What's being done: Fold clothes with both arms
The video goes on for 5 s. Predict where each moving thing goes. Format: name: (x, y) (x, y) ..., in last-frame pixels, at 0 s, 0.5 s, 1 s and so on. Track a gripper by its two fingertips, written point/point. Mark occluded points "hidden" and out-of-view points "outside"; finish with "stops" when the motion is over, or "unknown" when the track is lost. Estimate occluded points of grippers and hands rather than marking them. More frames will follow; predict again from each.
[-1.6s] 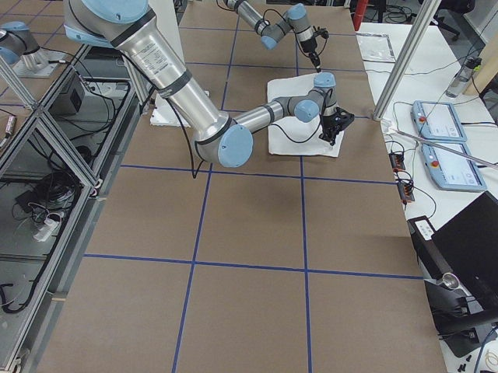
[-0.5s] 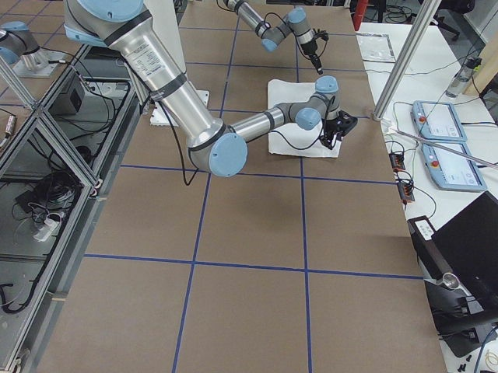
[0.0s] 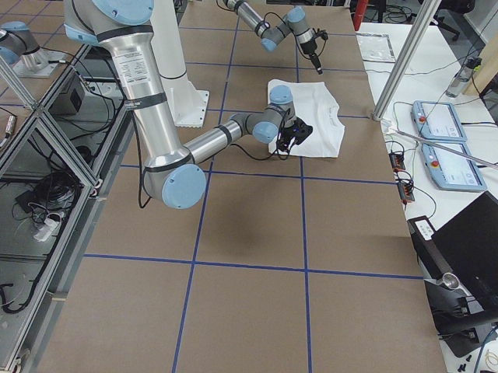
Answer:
white shirt: (305, 118) (305, 118) (305, 118) (305, 118) (299, 120) (287, 125) (254, 131) (244, 133) stops
robot's left gripper: (319, 72)/(321, 74) (319, 72)/(321, 74) (319, 72)/(321, 75) (319, 72)/(320, 74) (317, 71)/(319, 74) (312, 71)/(313, 73) (292, 75)/(294, 76) (272, 83)/(276, 84) (265, 86)/(269, 88) (259, 89)/(264, 92) (261, 91)/(265, 93)
robot's right gripper: (300, 142)/(289, 152) (284, 140)/(271, 150) (279, 144)/(267, 154) (278, 148)/(268, 156) (273, 150)/(273, 151) (249, 138)/(248, 138) (195, 126)/(195, 126) (203, 124)/(195, 127) (244, 122)/(228, 132) (253, 124)/(237, 135) (253, 125)/(237, 135)

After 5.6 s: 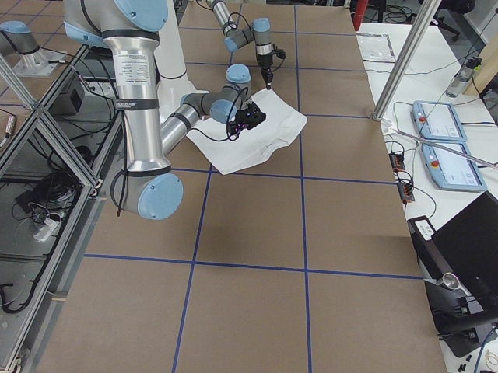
white shirt: (246, 131) (271, 119) (289, 111) (292, 109) stops
robot's left gripper: (269, 90)/(269, 90) (296, 81)/(296, 81) (336, 80)/(336, 80) (331, 74)/(334, 76) (317, 67)/(319, 69) (315, 66)/(318, 68) (314, 67)/(317, 68) stops
robot's right gripper: (254, 127)/(238, 137) (255, 129)/(239, 139) (260, 127)/(244, 138) (262, 118)/(247, 129) (251, 112)/(237, 123) (250, 113)/(237, 123) (251, 114)/(239, 123) (251, 117)/(240, 126) (251, 118)/(241, 126) (248, 121)/(244, 124) (246, 120)/(245, 120)

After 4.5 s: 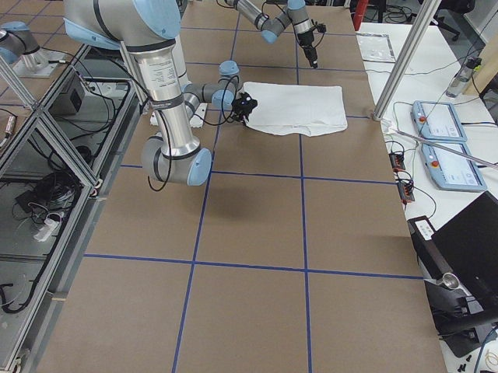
white shirt: (293, 109) (293, 109) (293, 109) (293, 109) (293, 109) (292, 109) (281, 108) (270, 107) stops
robot's left gripper: (313, 67)/(316, 69) (311, 67)/(314, 69) (277, 77)/(281, 77) (254, 82)/(258, 84) (246, 86)/(250, 88) (244, 88)/(248, 89) (245, 88)/(245, 88) (228, 79)/(228, 80) (221, 61)/(221, 61) (244, 62)/(244, 62) (264, 70)/(264, 70)
robot's right gripper: (248, 121)/(244, 124) (246, 120)/(245, 120) (245, 118)/(244, 119) (245, 117)/(244, 118) (244, 117)/(244, 118) (244, 116)/(244, 116) (244, 115)/(243, 116) (228, 110)/(227, 111) (226, 97)/(225, 98) (252, 93)/(251, 93) (272, 101)/(271, 101)

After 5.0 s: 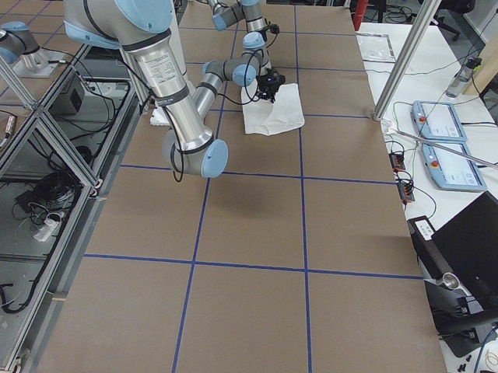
robot's left gripper: (267, 71)/(267, 71) (299, 78)/(301, 79) (307, 68)/(312, 71) (302, 54)/(300, 59) (297, 28)/(291, 35) (295, 12)/(291, 19) outside/(288, 4) outside/(286, 0) stops
robot's right gripper: (273, 102)/(273, 102) (303, 112)/(296, 119) (322, 117)/(311, 129) (324, 147)/(316, 163) (322, 189)/(322, 210) (316, 212)/(318, 236) (313, 216)/(317, 242) (313, 212)/(317, 237) (311, 212)/(314, 237) (310, 208)/(314, 232) (314, 203)/(319, 227)

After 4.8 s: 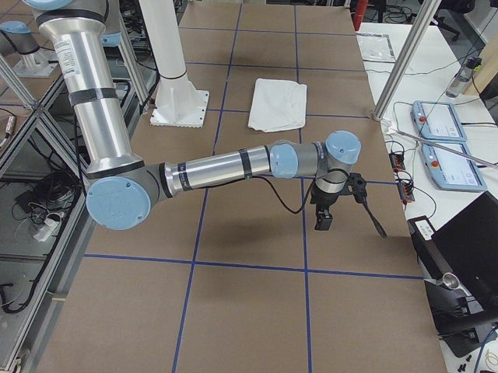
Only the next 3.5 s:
robot's right gripper: (313, 204)/(318, 228) (314, 203)/(319, 227) (312, 205)/(317, 229) (310, 206)/(315, 231) (309, 208)/(314, 232) (308, 207)/(313, 231) (301, 205)/(306, 229) (297, 208)/(301, 232)

